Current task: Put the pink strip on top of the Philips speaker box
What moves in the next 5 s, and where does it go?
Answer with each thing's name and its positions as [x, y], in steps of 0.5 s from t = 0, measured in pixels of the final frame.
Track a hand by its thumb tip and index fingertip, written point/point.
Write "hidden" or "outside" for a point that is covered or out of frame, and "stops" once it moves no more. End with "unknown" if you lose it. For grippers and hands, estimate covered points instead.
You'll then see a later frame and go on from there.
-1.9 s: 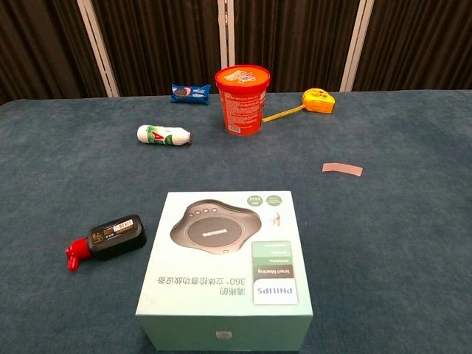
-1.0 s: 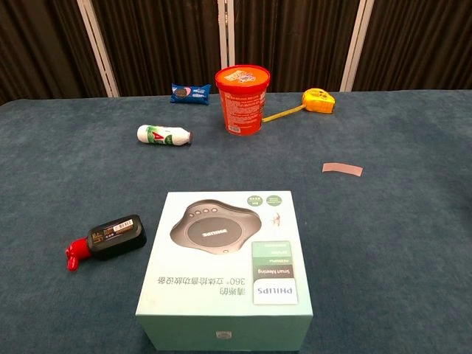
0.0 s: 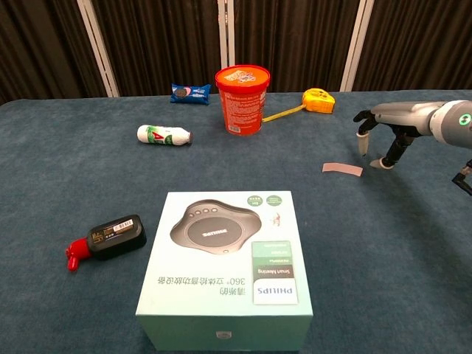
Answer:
pink strip: [342, 168] [342, 168] [337, 161] [330, 150] [319, 152] [292, 199] [251, 212] [232, 210] [227, 208] stops
left robot hand: outside outside outside outside outside outside outside outside [0, 111]/[47, 61] [65, 116]/[114, 110] [154, 143]/[196, 183]
right robot hand: [371, 164]/[364, 154] [353, 170]/[350, 162] [345, 160]/[344, 155] [338, 146]/[337, 143] [327, 140]/[325, 139] [298, 182]/[294, 181] [278, 198]/[244, 191] [287, 185]/[217, 151] [380, 137]/[304, 70] outside outside

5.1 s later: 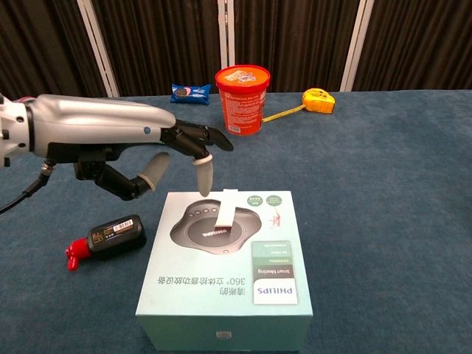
left robot hand: [167, 154]/[204, 195] [184, 181]/[216, 219] [186, 190]/[217, 227] [182, 185]/[215, 223] [181, 196]/[212, 234] [181, 196]/[211, 234] [179, 194]/[210, 232] [179, 196]/[211, 234] [184, 195]/[216, 232] stops

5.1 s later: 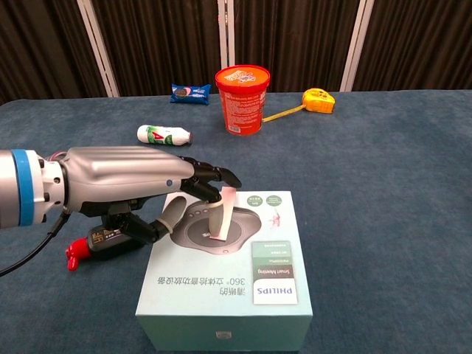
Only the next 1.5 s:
left robot hand: [184, 198]/[214, 235] [190, 202]/[220, 239] [187, 200]/[217, 237] [163, 143]/[202, 165]

